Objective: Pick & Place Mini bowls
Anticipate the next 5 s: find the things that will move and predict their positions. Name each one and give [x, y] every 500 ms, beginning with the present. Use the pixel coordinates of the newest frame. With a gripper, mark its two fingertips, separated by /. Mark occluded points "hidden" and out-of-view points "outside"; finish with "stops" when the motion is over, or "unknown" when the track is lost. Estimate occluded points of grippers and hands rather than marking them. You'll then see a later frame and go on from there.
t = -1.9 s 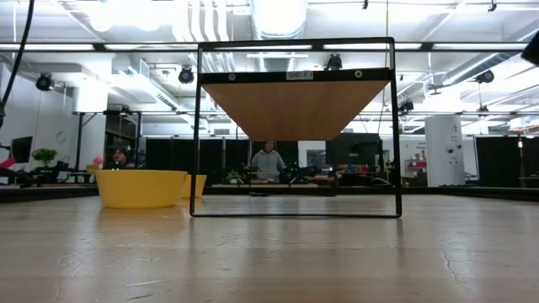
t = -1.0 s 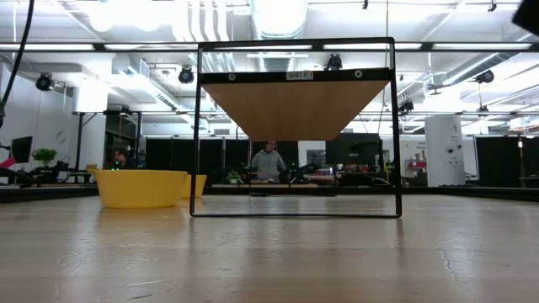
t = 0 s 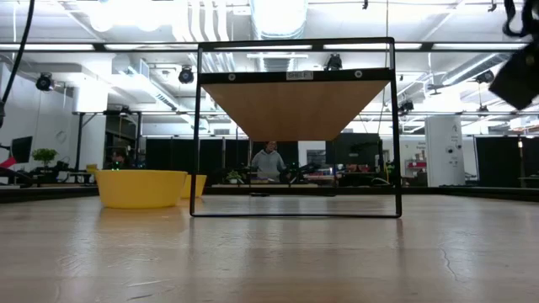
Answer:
yellow mini bowl: hidden hidden hidden hidden hidden [283, 65] [286, 67] [291, 70] stops
robot's left gripper: outside outside outside outside outside outside outside outside outside [196, 49]/[198, 40] [138, 141]/[140, 135]
robot's right gripper: outside outside outside outside [343, 31]/[343, 31] [313, 67]/[313, 67] [317, 87]/[317, 87] [321, 80]/[322, 80] [318, 58]/[327, 68] [341, 3]/[350, 17] outside

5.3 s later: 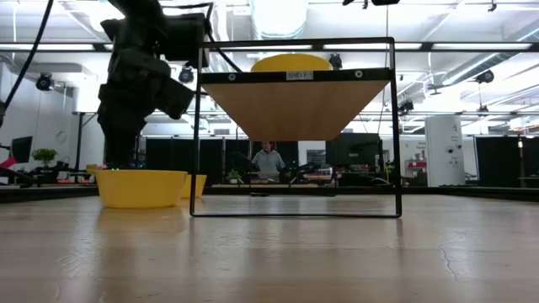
yellow mini bowl: [141, 189] [141, 189] [140, 189] [137, 189] [135, 186] [130, 180] [124, 173] [146, 130] [224, 14] [283, 0] [292, 37]
robot's left gripper: [122, 157]/[125, 151] [131, 157]/[129, 150] [138, 165]/[135, 161] [122, 164]/[118, 159] [111, 163]/[102, 158] [119, 171]/[108, 168] [114, 176]/[113, 176] [115, 108]/[115, 107] outside outside [280, 13]/[280, 13]
robot's right gripper: outside/[343, 3] outside/[341, 5] outside/[341, 5] outside/[341, 4] outside/[339, 3] outside/[338, 2] outside/[335, 1] outside/[334, 1] outside/[334, 4] [342, 7]/[346, 14] [357, 18]/[361, 23]

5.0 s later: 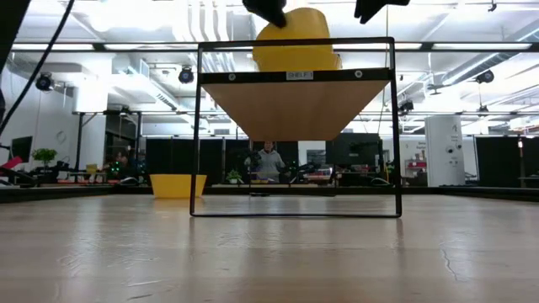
yellow mini bowl: [292, 40] [290, 43] [289, 51] [292, 64] stops
robot's left gripper: [278, 13]/[278, 13] [271, 21]/[271, 21] [267, 25]/[267, 25] [273, 24]/[268, 20] [238, 38]/[238, 35] [204, 75]/[208, 74] [195, 106]/[199, 105] [183, 152]/[187, 151] [175, 173]/[178, 173] [179, 173]/[181, 174] [184, 171]/[186, 172]

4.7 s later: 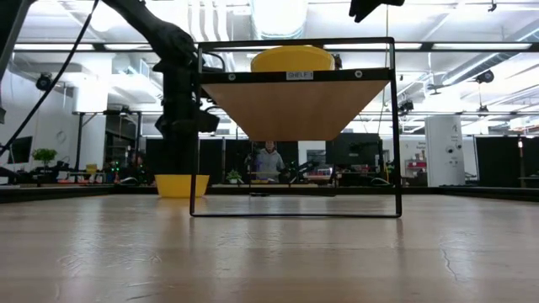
yellow mini bowl: [182, 186] [177, 178] [172, 169] [173, 141] [192, 82] [237, 35] [269, 23] [289, 29] [293, 40] [291, 45] [291, 46]
robot's left gripper: [182, 171]/[184, 171] [180, 178]/[182, 179] [181, 179]/[181, 179] [185, 128]/[185, 128] [201, 62]/[201, 62] [232, 5]/[232, 5] outside [264, 7]/[264, 7] [268, 17]/[268, 17] [269, 21]/[263, 19] outside
robot's right gripper: [351, 17]/[355, 22] [351, 17]/[355, 22] [349, 16]/[353, 21] [349, 16]/[353, 21] [349, 16]/[353, 21] [347, 18]/[351, 22] [345, 25]/[350, 29] [347, 32]/[351, 36] stops

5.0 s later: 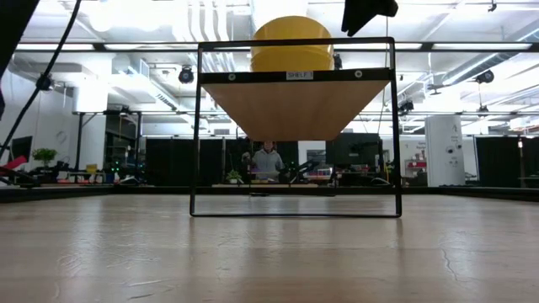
yellow mini bowl: [291, 46] [291, 60] stops
robot's left gripper: outside [282, 33]/[279, 29] outside outside outside outside [169, 13]/[169, 13] [153, 44]/[153, 44] [141, 63]/[141, 63] [134, 81]/[134, 81] [135, 88]/[135, 88]
robot's right gripper: [344, 32]/[348, 36] [344, 32]/[348, 36] [344, 32]/[349, 36] [350, 47]/[350, 47] outside outside outside [390, 1]/[390, 1] [406, 26]/[406, 26] [414, 52]/[414, 52] [419, 60]/[419, 60]

